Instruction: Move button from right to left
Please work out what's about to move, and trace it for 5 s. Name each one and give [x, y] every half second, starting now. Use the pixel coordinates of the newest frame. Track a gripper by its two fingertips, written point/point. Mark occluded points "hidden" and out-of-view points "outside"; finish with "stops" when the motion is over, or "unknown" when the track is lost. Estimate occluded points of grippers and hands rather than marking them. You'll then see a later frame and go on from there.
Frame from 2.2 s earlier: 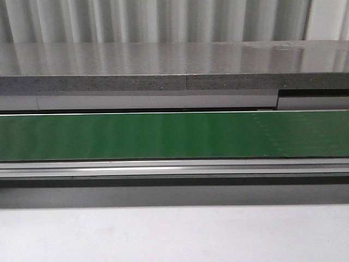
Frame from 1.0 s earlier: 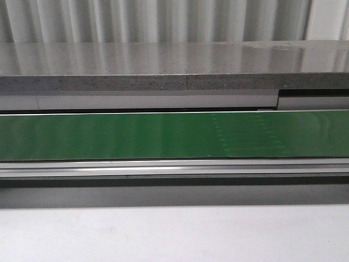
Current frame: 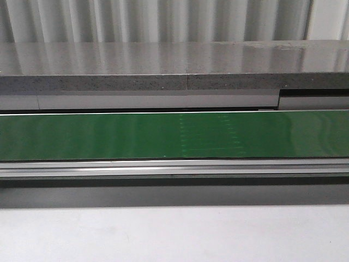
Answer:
yellow push button switch: hidden hidden hidden hidden hidden hidden hidden hidden [348, 117] [343, 120] [332, 124]

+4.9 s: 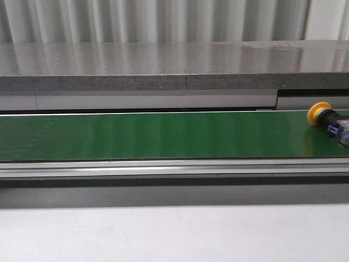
yellow push button switch: [335, 124] [316, 125] [295, 126] [274, 126] [254, 126] [234, 127] [214, 127] [192, 127] [156, 129] [144, 102] [23, 67]
robot's left gripper: outside outside outside outside outside outside outside [57, 82]/[95, 74] [144, 136]/[168, 134] [135, 113]/[156, 111] [18, 71]/[37, 70]

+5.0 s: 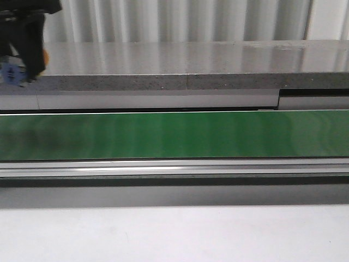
robot's left gripper: [16, 71]/[35, 70] outside outside outside outside outside outside outside outside outside outside

